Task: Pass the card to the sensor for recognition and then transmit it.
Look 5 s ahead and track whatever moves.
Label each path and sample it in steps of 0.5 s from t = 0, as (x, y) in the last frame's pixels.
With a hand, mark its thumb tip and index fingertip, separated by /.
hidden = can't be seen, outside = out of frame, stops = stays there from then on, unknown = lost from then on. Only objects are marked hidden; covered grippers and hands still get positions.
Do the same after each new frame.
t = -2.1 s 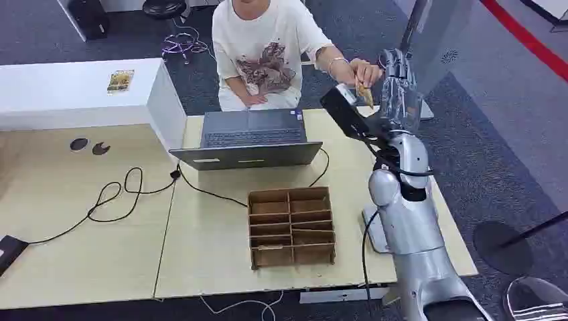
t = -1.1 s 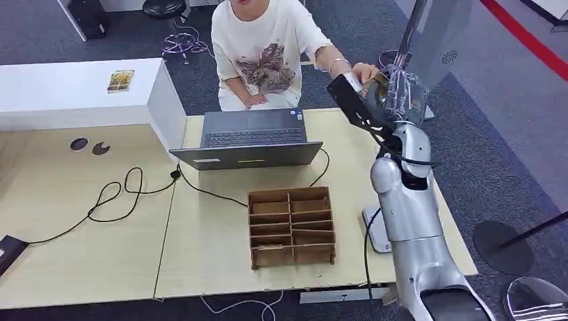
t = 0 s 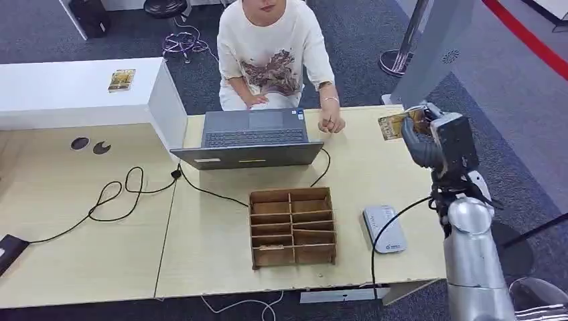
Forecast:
yellow printed card: (402, 124) (446, 169) (469, 209) (443, 220) (407, 223) (395, 221) (390, 220) (389, 224) stops
robot hand: (407, 121)/(414, 113) (453, 168)/(462, 158) (476, 206)/(483, 197) (447, 216)/(454, 207) (412, 219)/(417, 211) (399, 216)/(406, 209) (393, 215)/(400, 207) (391, 219)/(399, 211) (390, 222)/(397, 214) stops
human hand on the right: (320, 125)/(325, 131) (319, 129)/(322, 134) (312, 129)/(315, 135) stops

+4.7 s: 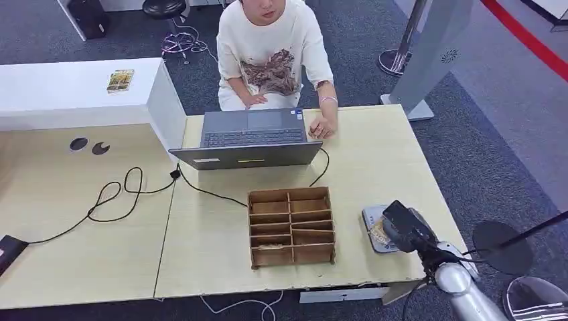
yellow printed card: (385, 229) (385, 225) (393, 210) (402, 173) (397, 139) (384, 114) (371, 90) (356, 86) (347, 86) (333, 97) (319, 116)
robot hand: (387, 223)/(395, 215) (386, 219)/(394, 211) (395, 206)/(403, 197) (403, 172)/(412, 161) (397, 141)/(405, 128) (382, 116)/(390, 103) (367, 92)/(375, 79) (352, 88)/(359, 74) (343, 89)/(350, 74) (334, 93)/(349, 65) (324, 94)/(354, 45)
human hand on the right: (310, 132)/(313, 137) (310, 132)/(313, 137) (310, 132)/(313, 137) (310, 132)/(313, 137) (310, 132)/(313, 137) (310, 132)/(313, 137) (310, 132)/(313, 137) (326, 108)/(332, 111) (334, 95)/(341, 98) (326, 98)/(329, 103) (316, 114)/(310, 119)

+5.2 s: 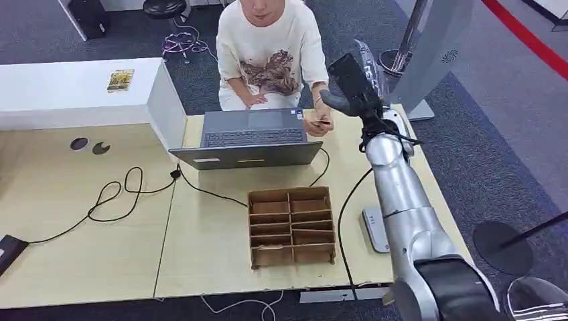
robot hand: (322, 93)/(357, 41) (332, 94)/(375, 42) (373, 135)/(413, 80) (409, 195)/(443, 132) (407, 228)/(458, 159) (396, 232)/(469, 178) (374, 243)/(422, 191) (358, 274)/(383, 217) (346, 286)/(357, 228) (337, 286)/(338, 228) (328, 282)/(327, 226)
human hand on the left: (264, 95)/(268, 100) (257, 101)/(252, 109) (256, 106)/(253, 114) stops

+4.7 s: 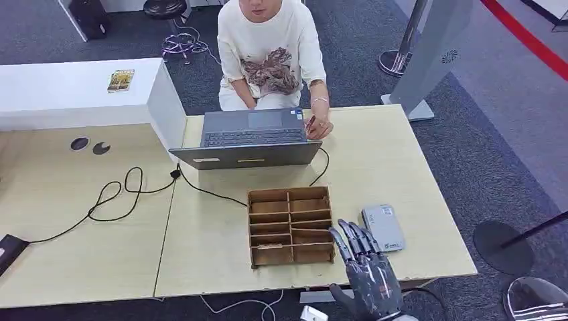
robot hand: (333, 286)/(331, 229) (325, 280)/(324, 224) (319, 275)/(317, 221) (316, 269)/(313, 217) (316, 261)/(313, 218) (318, 255)/(315, 222) (319, 253)/(317, 229) (319, 250)/(320, 237) stops

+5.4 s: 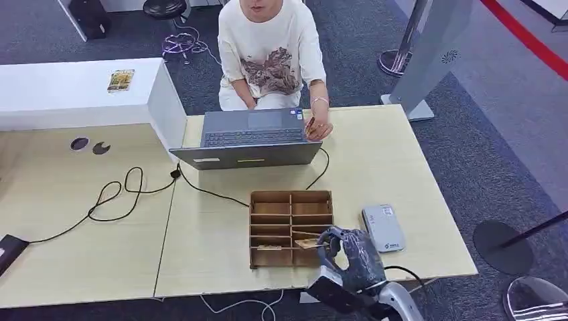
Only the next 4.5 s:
yellow printed card: (310, 126) (310, 126) (310, 126) (310, 126) (310, 126) hidden hidden (314, 129) (335, 119) hidden
yellow printed card: (311, 244) (308, 250) (307, 248) (303, 214) (300, 180) (299, 142) (300, 103) hidden hidden hidden
robot hand: (320, 248)/(320, 241) (323, 254)/(322, 247) (326, 254)/(323, 246) (321, 220)/(319, 213) (316, 187)/(315, 180) (311, 148)/(310, 139) (305, 107)/(305, 95) (318, 90)/(319, 79) (339, 90)/(340, 79) (340, 93)/(341, 82)
human hand on the right: (311, 125)/(307, 132) (311, 125)/(307, 132) (311, 125)/(307, 132) (311, 125)/(307, 132) (311, 125)/(307, 132) (311, 125)/(307, 132) (311, 125)/(307, 132) (316, 127)/(313, 134) (335, 117)/(330, 128) (331, 104)/(326, 114)

